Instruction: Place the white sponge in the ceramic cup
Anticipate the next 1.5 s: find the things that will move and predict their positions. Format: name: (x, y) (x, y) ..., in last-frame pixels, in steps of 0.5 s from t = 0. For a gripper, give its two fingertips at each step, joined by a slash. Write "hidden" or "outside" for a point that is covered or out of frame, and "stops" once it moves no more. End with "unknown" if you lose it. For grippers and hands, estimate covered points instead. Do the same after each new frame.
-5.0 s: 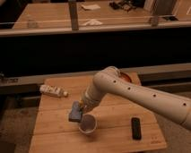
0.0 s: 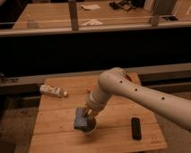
robot's right gripper: (90, 121)/(77, 115) (95, 122)/(74, 113) stops

